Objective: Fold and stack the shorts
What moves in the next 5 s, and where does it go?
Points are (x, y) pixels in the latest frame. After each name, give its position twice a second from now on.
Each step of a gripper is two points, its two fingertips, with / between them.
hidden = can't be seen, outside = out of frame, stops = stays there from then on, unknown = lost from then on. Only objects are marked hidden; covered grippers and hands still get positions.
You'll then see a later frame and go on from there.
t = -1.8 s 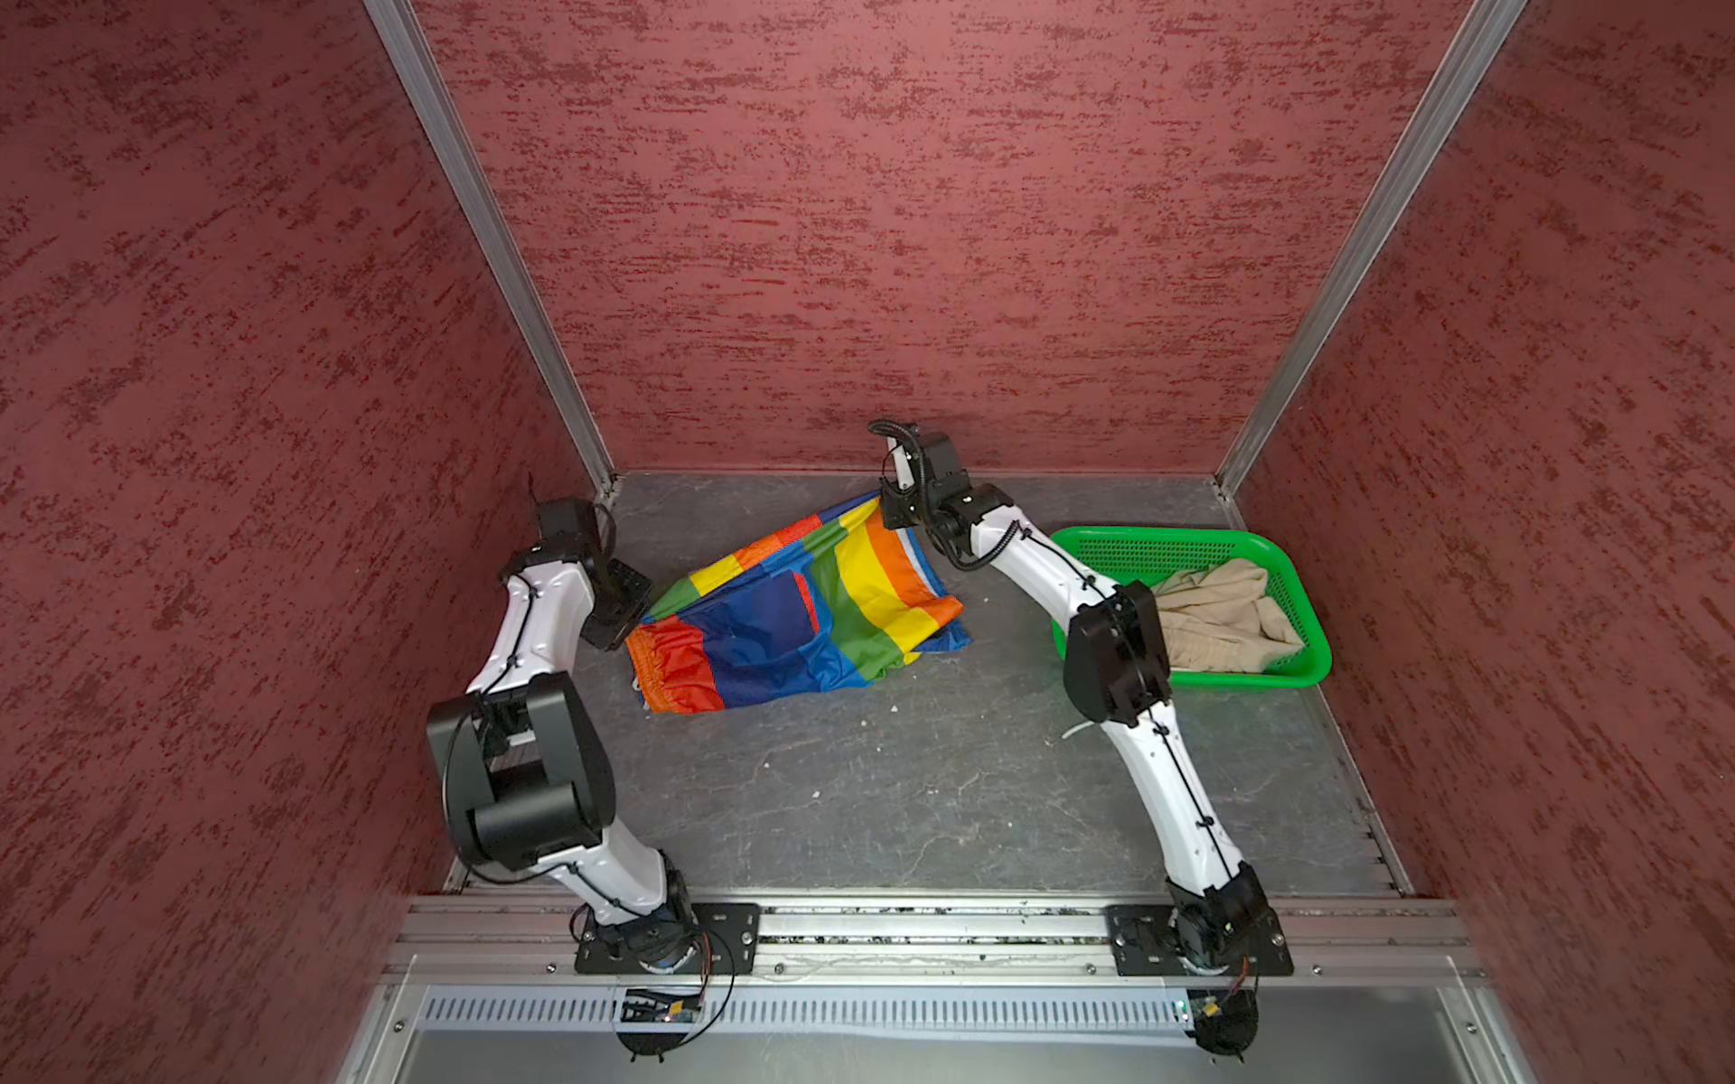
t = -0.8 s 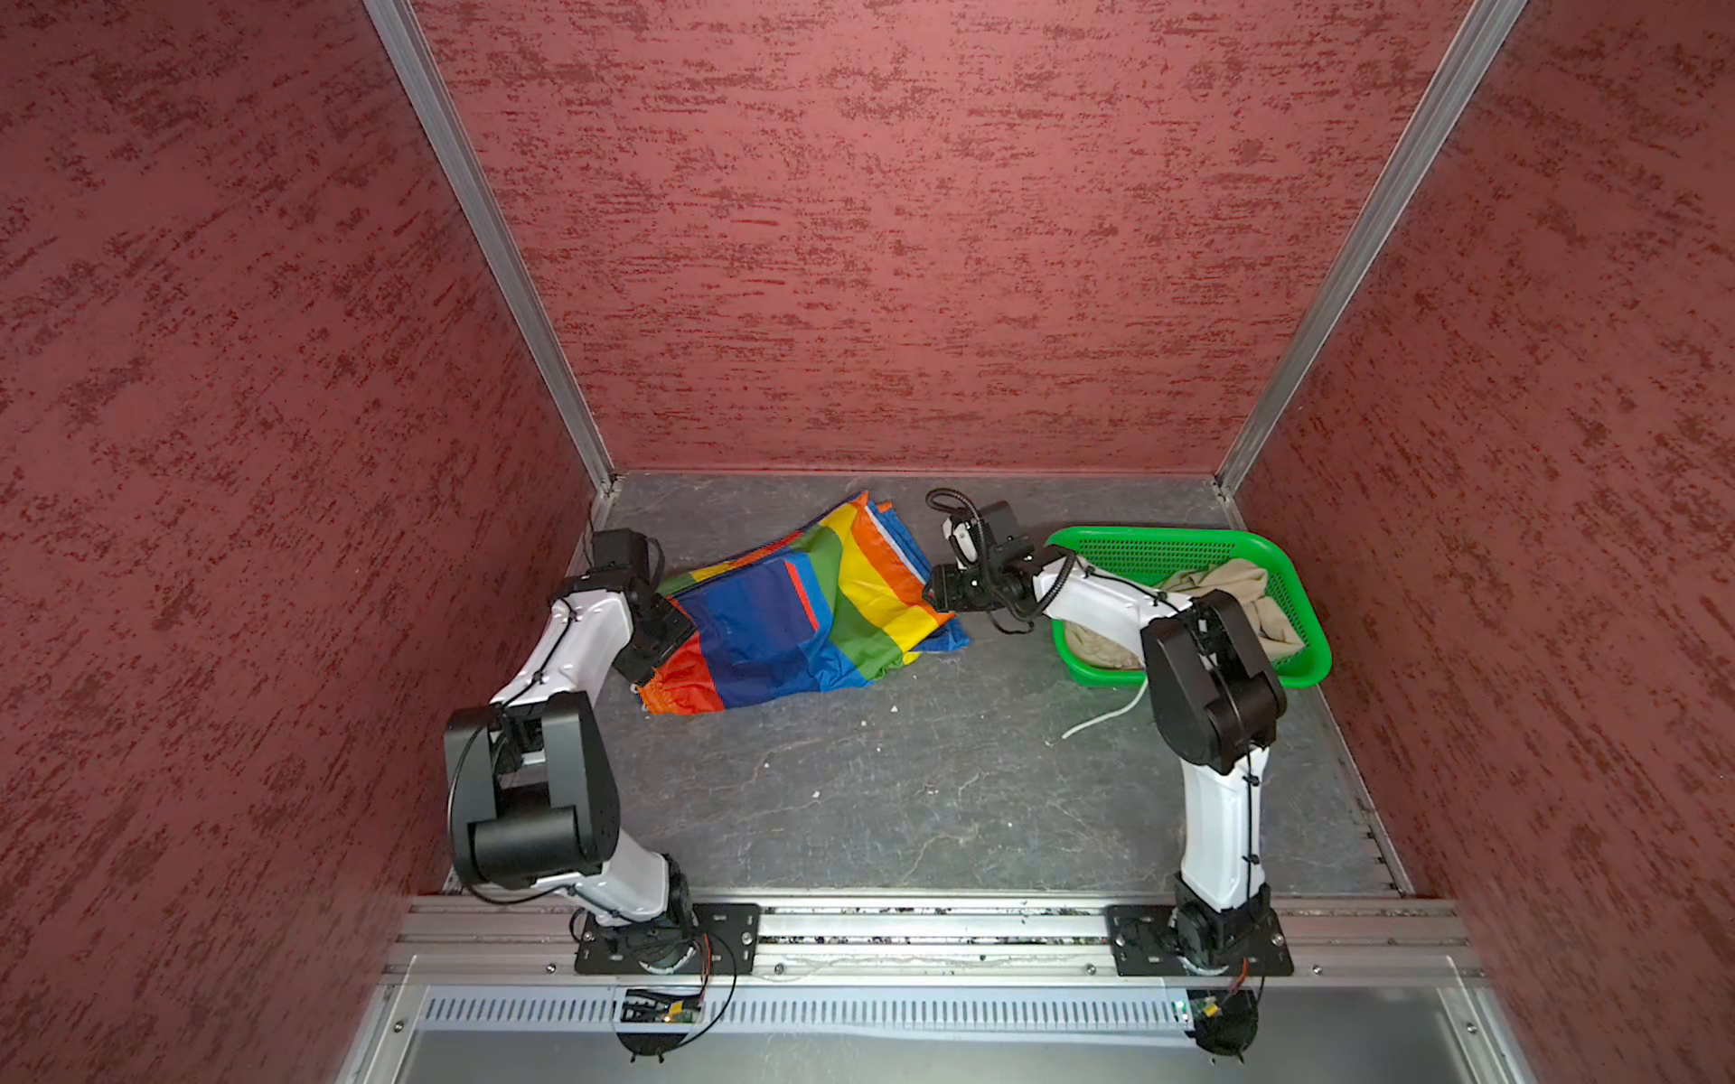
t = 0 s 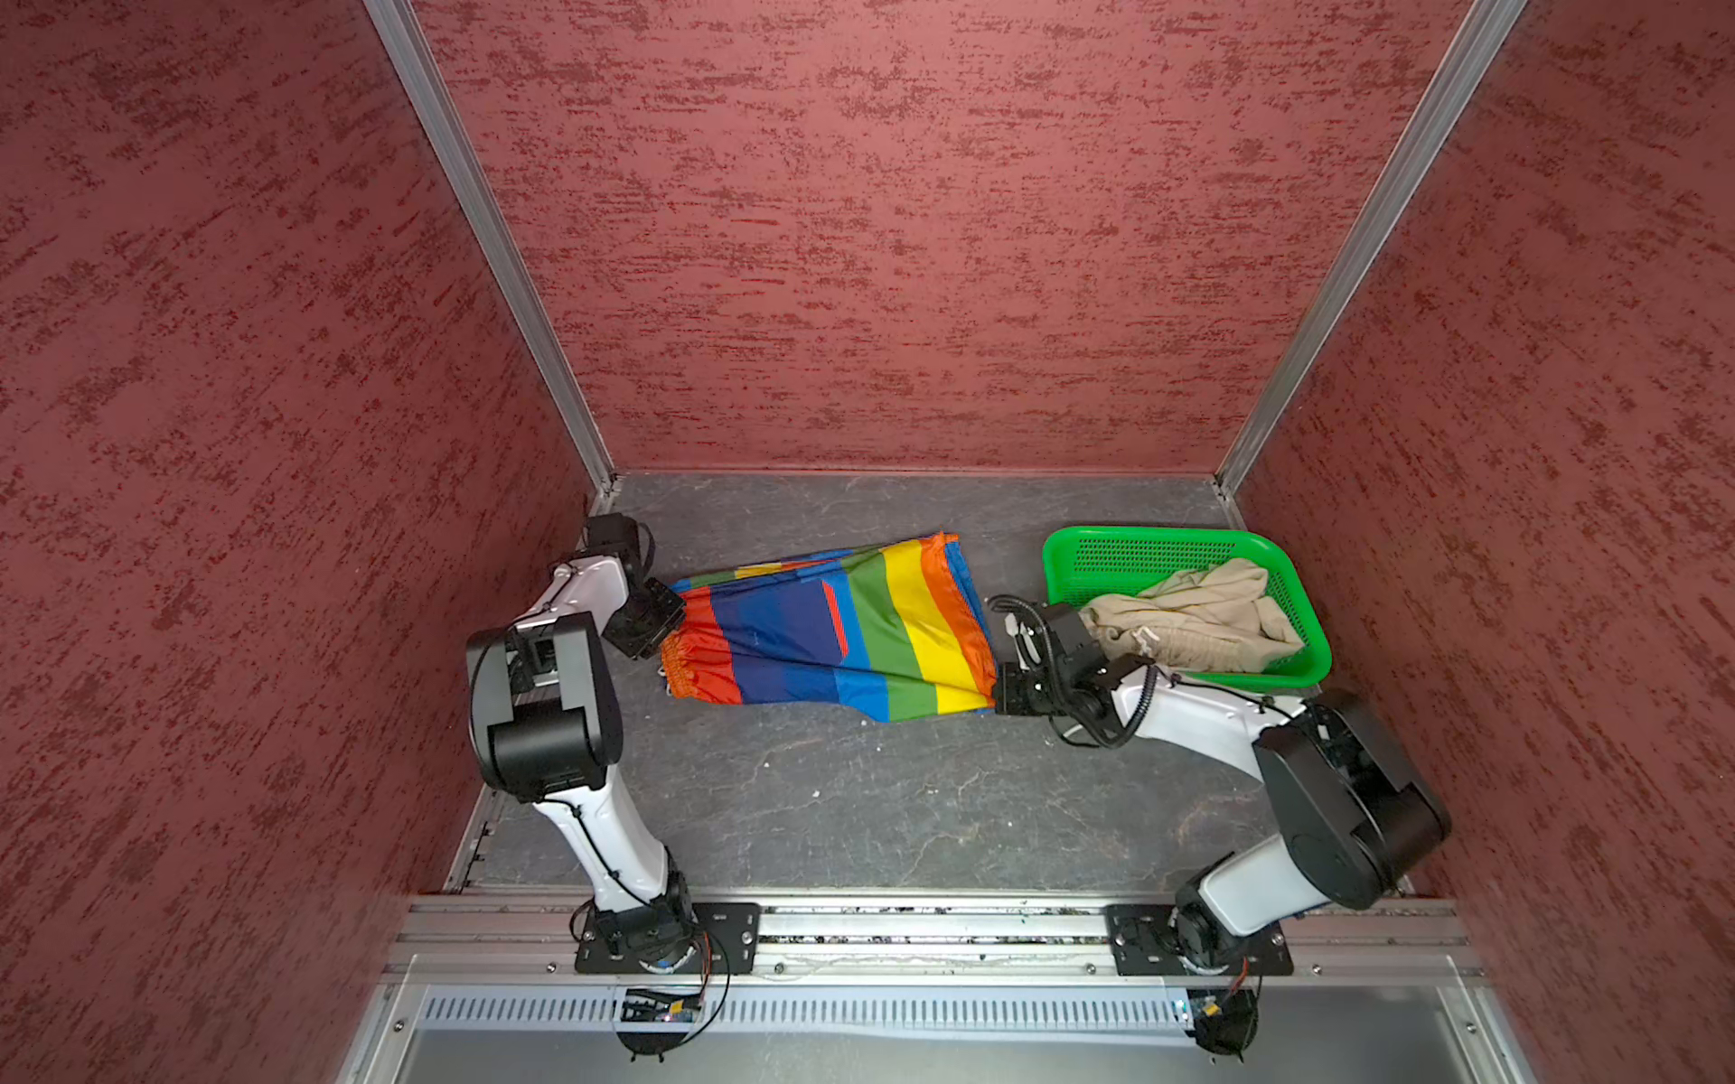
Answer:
rainbow striped shorts: (838, 631) (841, 641) (843, 645) (841, 645) (850, 641) (865, 634) (864, 632) (859, 624) (857, 619) (858, 615) (865, 606)
robot's left gripper: (657, 647)/(673, 629) (656, 649)/(684, 622) (690, 606)/(716, 586) (726, 641)/(747, 625) (725, 632)/(749, 614) (731, 629)/(757, 610) (719, 590)/(757, 559) (622, 622)/(663, 566) (640, 683)/(675, 624) (677, 696)/(712, 640) (704, 665)/(734, 618)
robot's right gripper: (991, 695)/(991, 695) (976, 651)/(1010, 650) (947, 562)/(963, 562) (934, 556)/(955, 557) (956, 557)/(956, 557) (988, 552)/(990, 552) (984, 522)/(1019, 523) (785, 624)/(835, 572) (711, 707)/(745, 648) (723, 706)/(749, 669) (734, 691)/(761, 660)

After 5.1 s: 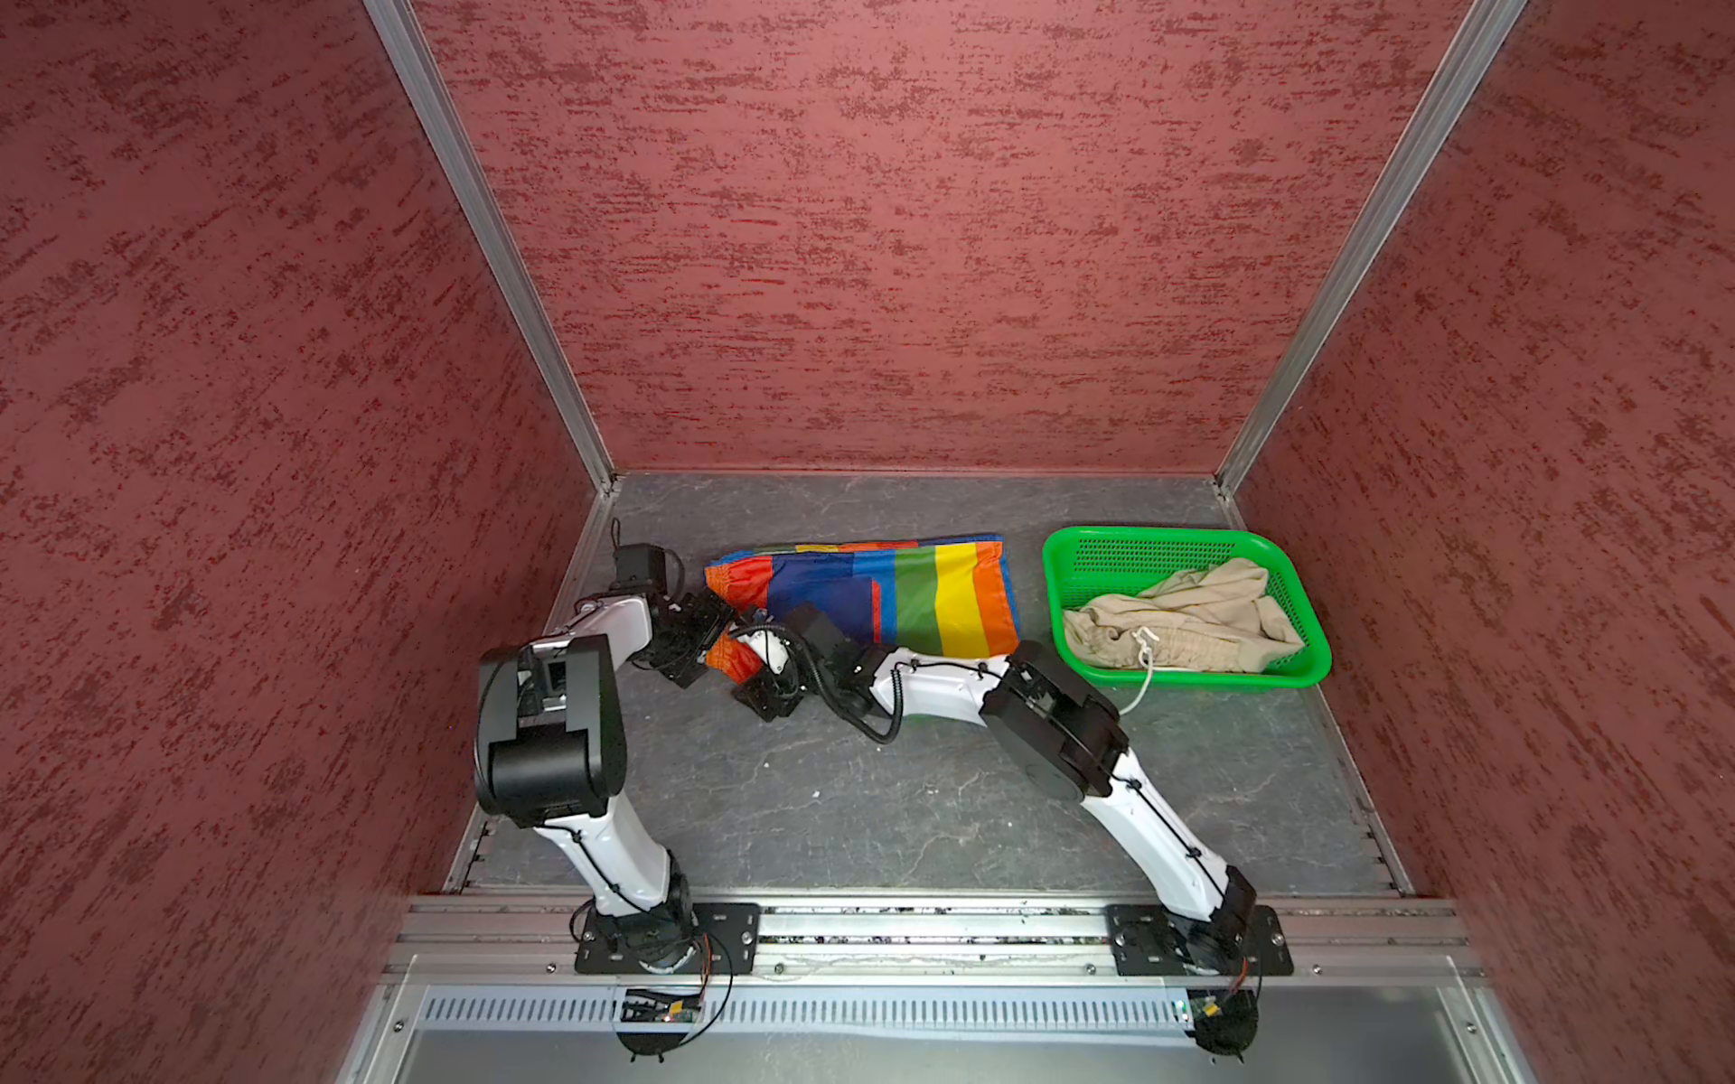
rainbow striped shorts: (867, 604) (876, 604) (876, 604) (878, 602) (890, 600) (900, 603) (908, 612) (889, 642) (864, 642) (849, 669) (850, 680)
robot's left gripper: (708, 665)/(738, 618) (736, 682)/(766, 647) (709, 683)/(752, 641) (655, 703)/(694, 649) (680, 687)/(717, 632) (735, 667)/(765, 614) (786, 647)/(793, 635) (755, 635)/(760, 628) (735, 607)/(744, 600) (756, 576)/(768, 570) (773, 587)/(783, 584)
robot's right gripper: (738, 691)/(768, 657) (776, 642)/(817, 593) (784, 646)/(822, 592) (738, 685)/(762, 628) (761, 655)/(761, 655) (771, 665)/(771, 664) (773, 661)/(777, 656) (877, 582)/(879, 581) (849, 638)/(849, 638) (764, 662)/(764, 662) (876, 640)/(876, 639)

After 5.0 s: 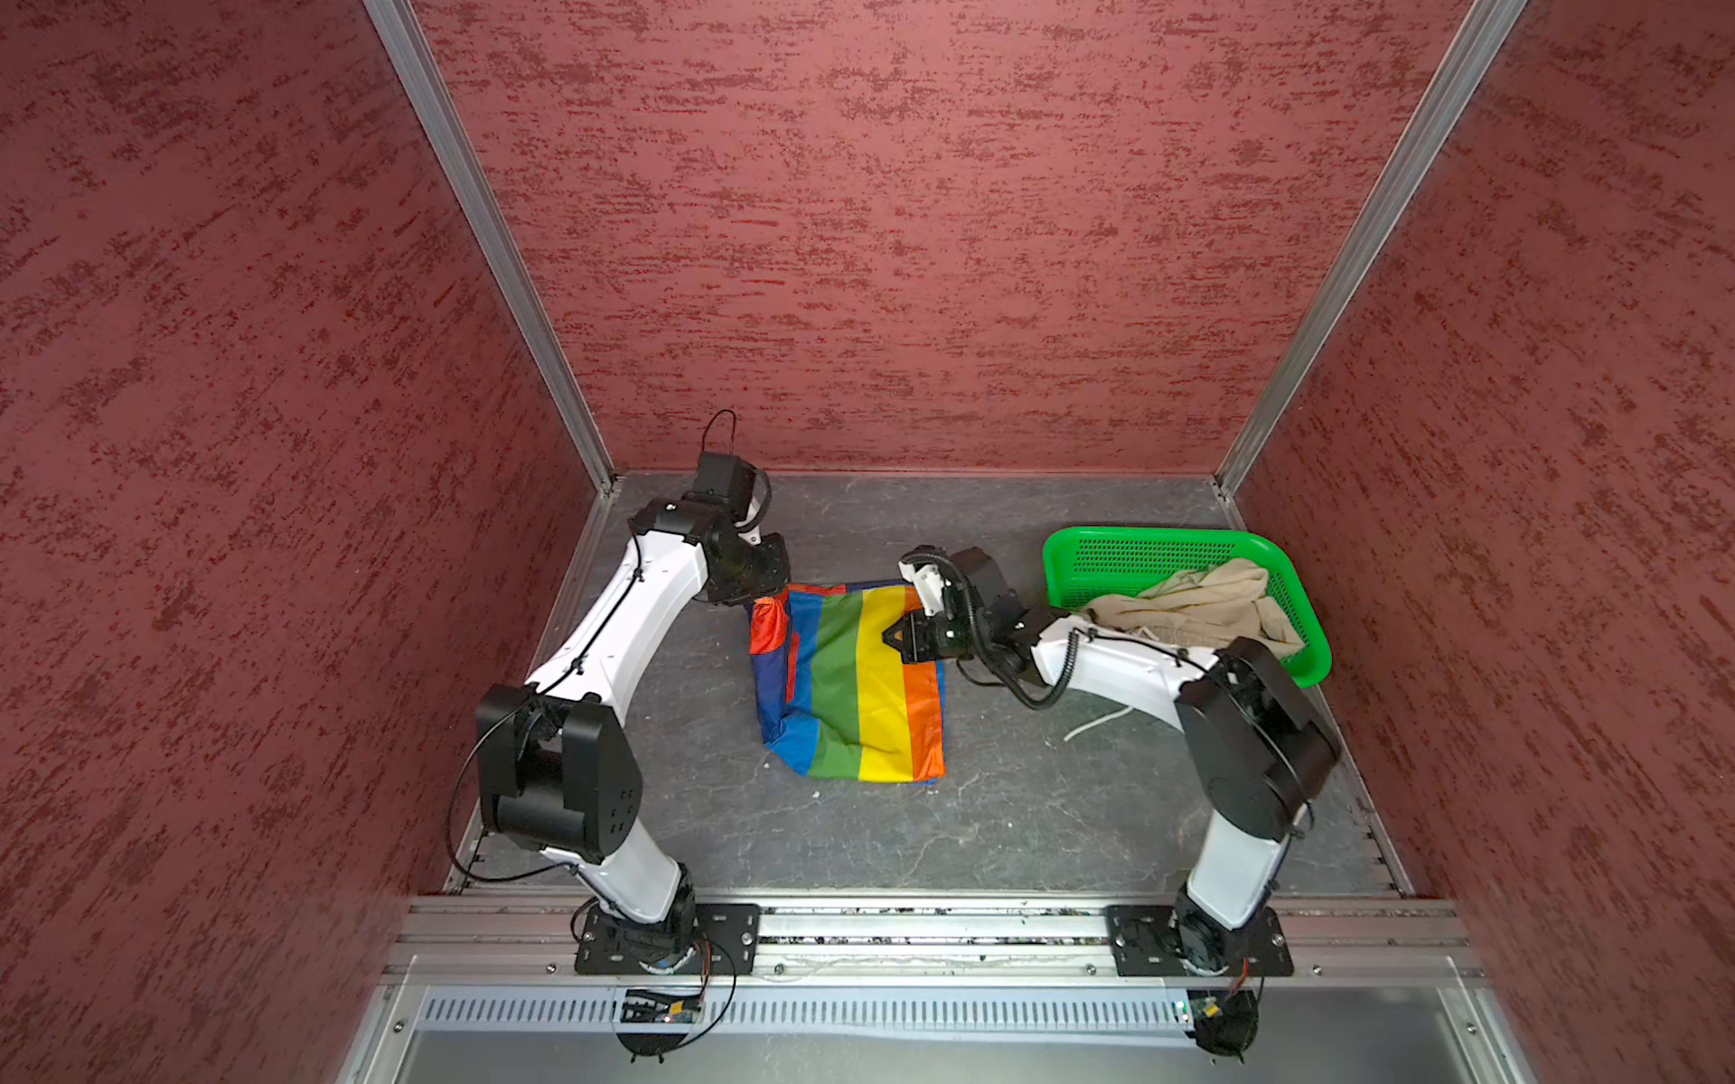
robot's left gripper: (772, 587)/(782, 584) (791, 584)/(801, 583) (893, 647)/(903, 649) (904, 675)/(959, 686) (886, 596)/(924, 595) (832, 658)/(879, 651) (896, 607)/(922, 600) (896, 627)/(931, 613) (859, 573)/(897, 552) (826, 670)/(846, 657) (835, 668)/(853, 656)
robot's right gripper: (881, 640)/(881, 640) (917, 747)/(917, 747) (910, 741)/(910, 741) (944, 745)/(945, 745) (965, 688)/(982, 688) (946, 628)/(958, 630) (932, 626)/(932, 626) (946, 622)/(951, 622) (860, 647)/(865, 645) (880, 618)/(883, 618) (932, 612)/(934, 612)

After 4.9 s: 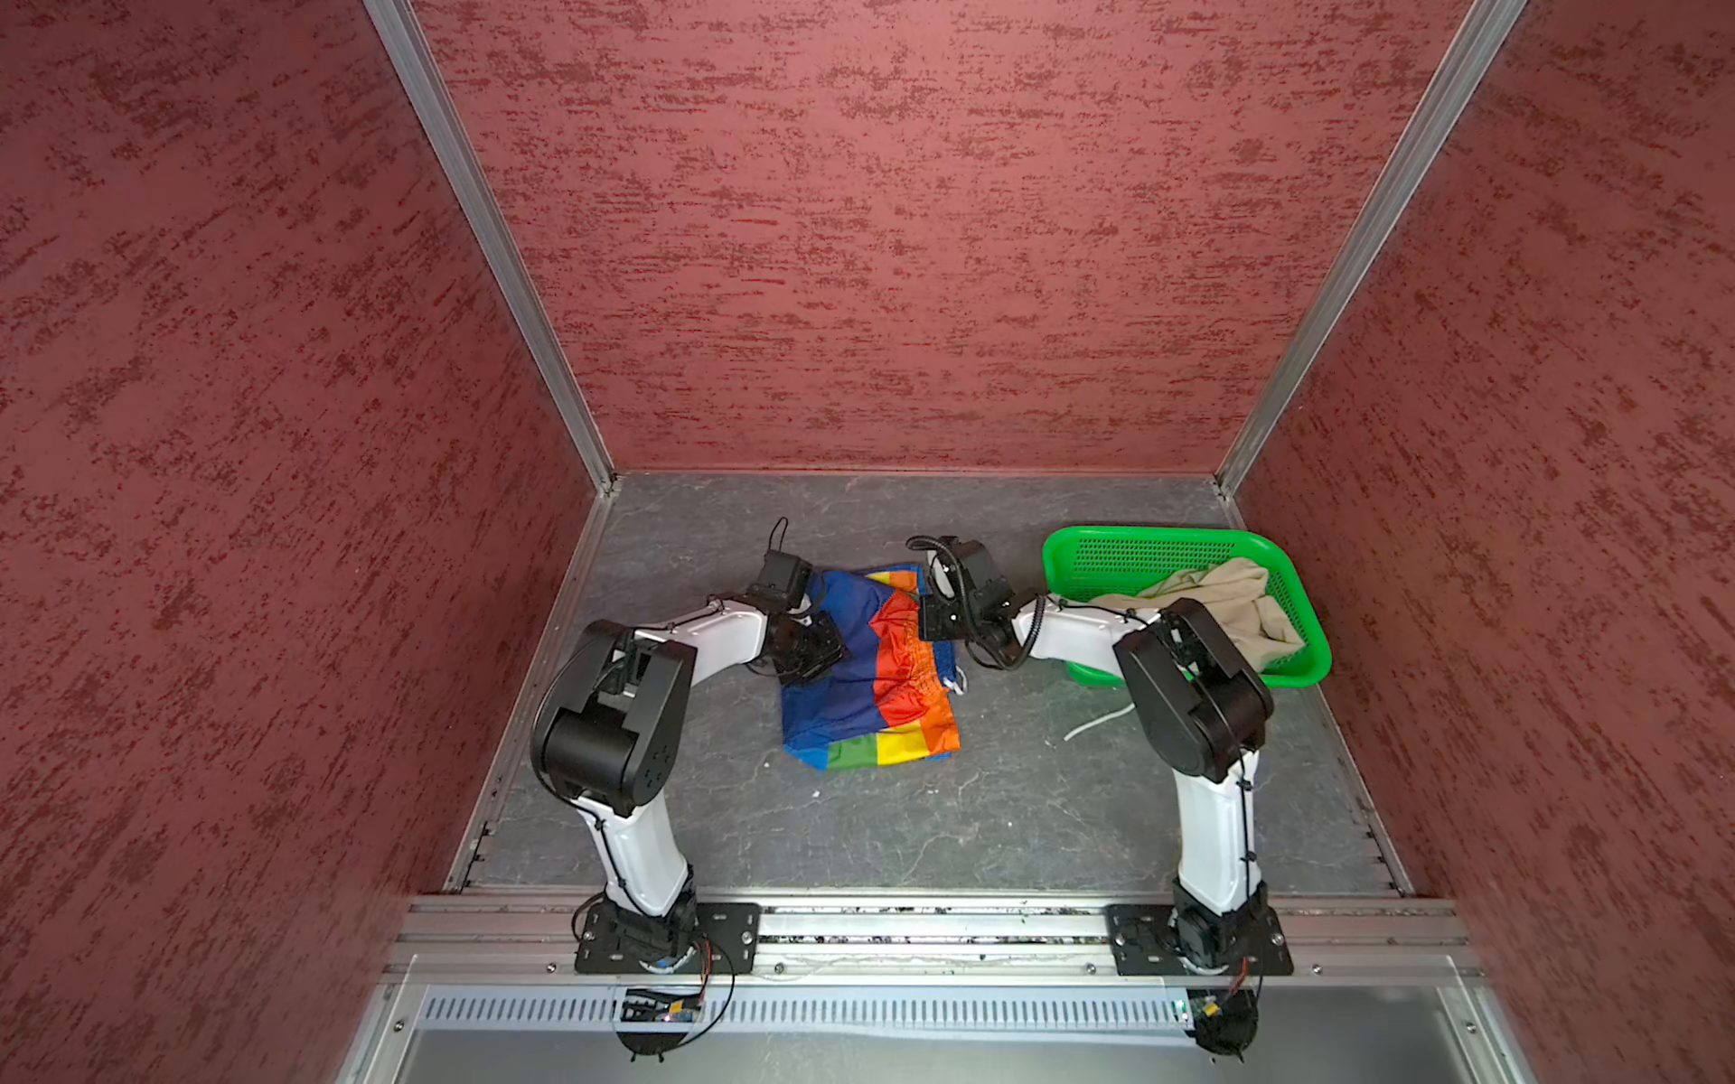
rainbow striped shorts: (870, 669) (884, 661) (884, 661) (884, 661) (871, 650) (794, 593) (740, 538) (782, 552) (830, 604) (834, 611) (844, 603)
robot's left gripper: (832, 670)/(850, 658) (838, 665)/(862, 649) (814, 606)/(852, 584) (783, 677)/(827, 648) (813, 669)/(822, 663) (729, 586)/(730, 585) (671, 527)/(671, 527) (721, 582)/(722, 581) (779, 656)/(780, 655) (787, 660)/(787, 660) (797, 655)/(798, 655)
robot's right gripper: (923, 615)/(925, 615) (937, 598)/(945, 599) (917, 586)/(941, 582) (938, 627)/(992, 632) (925, 628)/(964, 639) (955, 598)/(1006, 611) (971, 609)/(1022, 622) (952, 597)/(1003, 608) (884, 587)/(929, 594) (862, 585)/(903, 595) (858, 573)/(899, 581)

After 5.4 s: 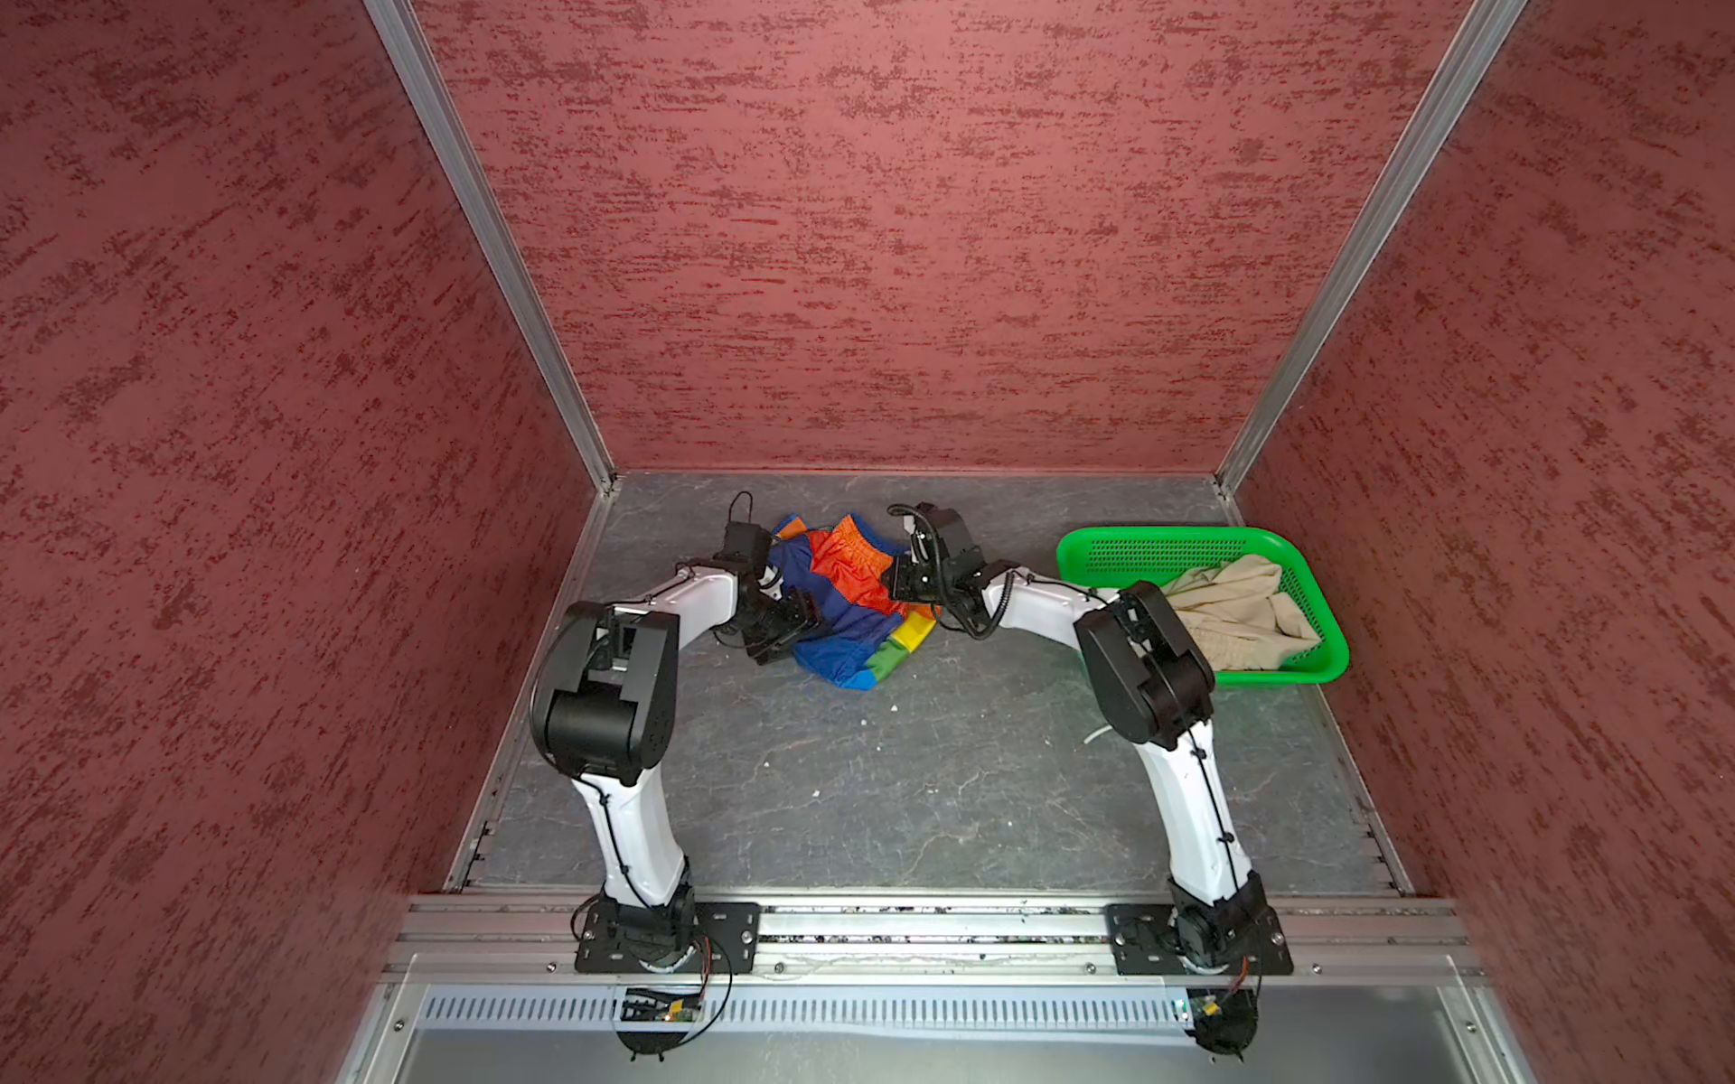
rainbow striped shorts: (849, 599) (842, 610) (835, 621) (832, 617) (852, 604) (888, 605) (909, 609) stops
robot's left gripper: (792, 652)/(827, 630) (701, 614)/(739, 578) (633, 663)/(665, 610) (634, 670)/(665, 616) (626, 654)/(658, 600) (638, 658)/(669, 604) (678, 651)/(712, 607) (755, 581)/(798, 542) (751, 646)/(794, 604) (754, 654)/(788, 605) (762, 622)/(791, 573)
robot's right gripper: (886, 573)/(893, 574) (889, 495)/(895, 494) (738, 642)/(743, 635) (732, 686)/(736, 679) (836, 551)/(840, 549) (890, 593)/(894, 594) (918, 576)/(921, 577) (848, 588)/(851, 587) (794, 637)/(801, 632) (790, 644)/(796, 639) (794, 651)/(798, 647)

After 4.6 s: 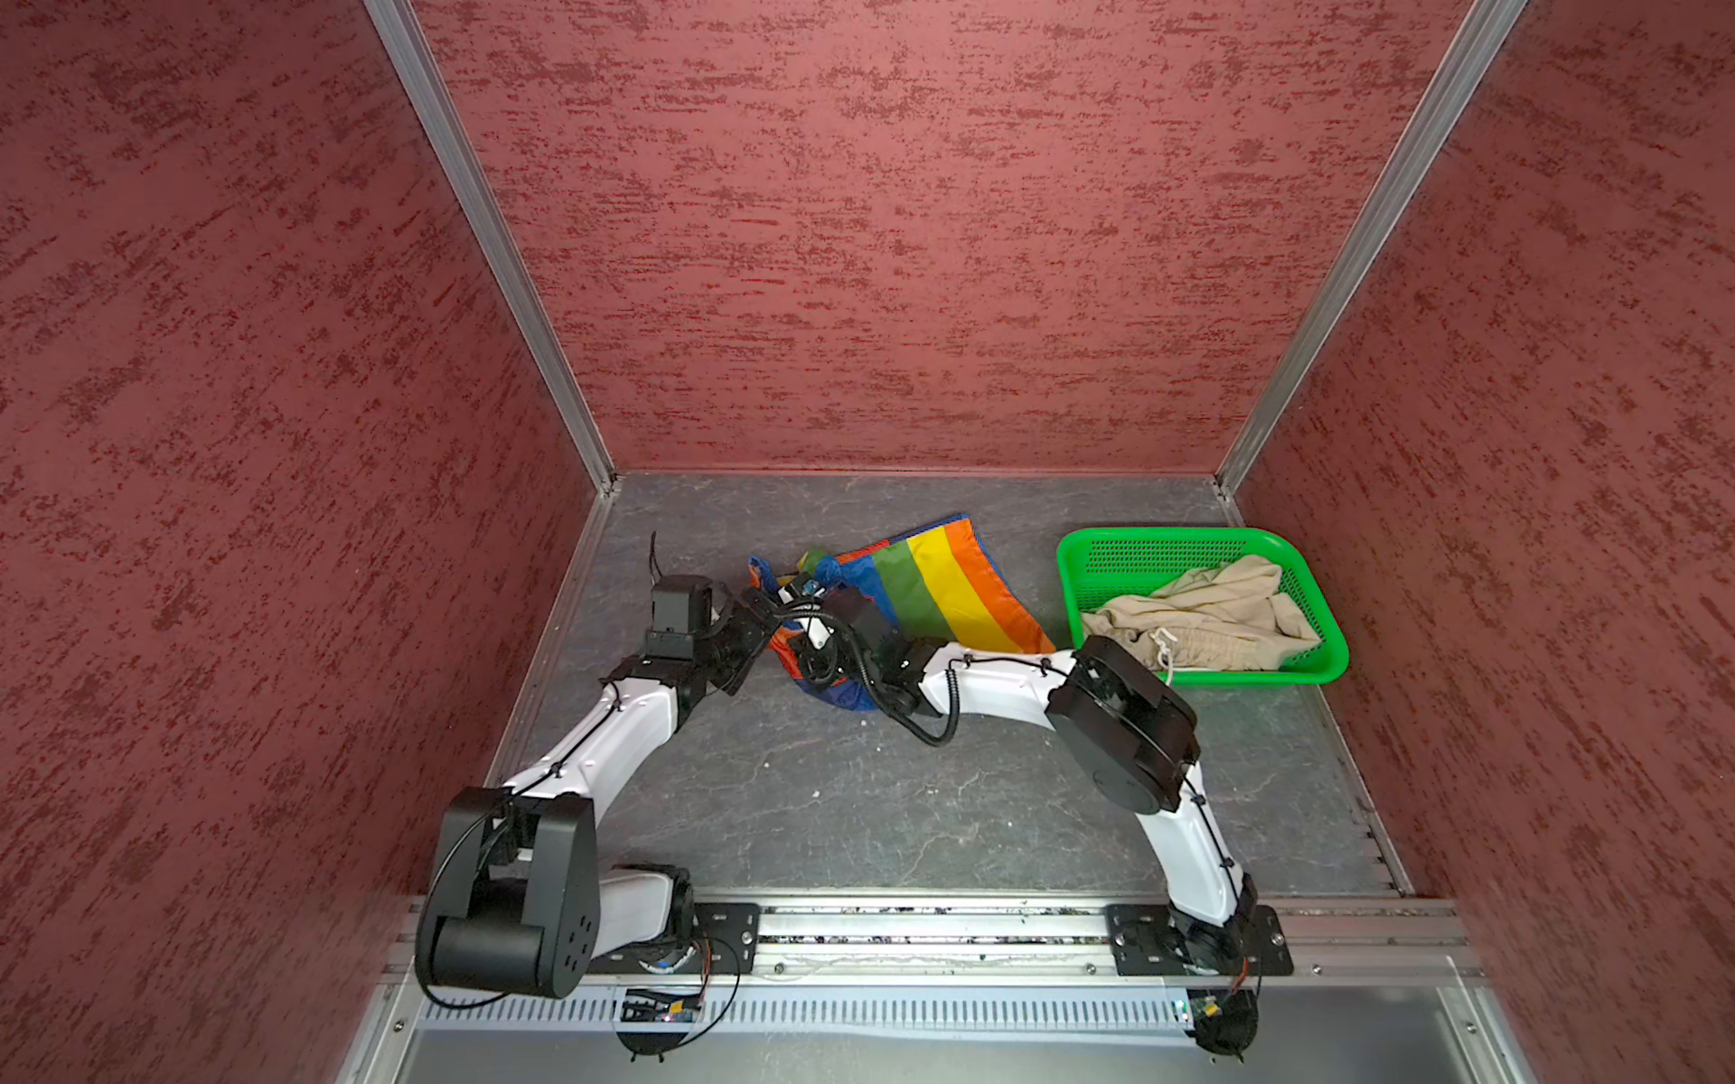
rainbow striped shorts: (908, 612) (914, 616) (915, 618) (896, 621) (857, 630) (838, 642) (835, 643) (846, 645) (855, 650) stops
robot's left gripper: (754, 653)/(786, 604) (763, 623)/(793, 574) (771, 634)/(798, 602) (776, 628)/(778, 627) (756, 584)/(758, 583) (760, 567)/(762, 566) (769, 552)/(771, 551) (800, 548)/(802, 548) (883, 582)/(884, 581) (891, 611)/(937, 583) (782, 582)/(820, 553)
robot's right gripper: (789, 644)/(795, 639) (791, 651)/(795, 647) (780, 659)/(784, 654) (776, 685)/(813, 633) (862, 617)/(862, 617) (760, 673)/(760, 673) (870, 644)/(872, 644) (923, 724)/(923, 724) (916, 720)/(916, 720) (923, 725)/(923, 725) (948, 652)/(954, 652)

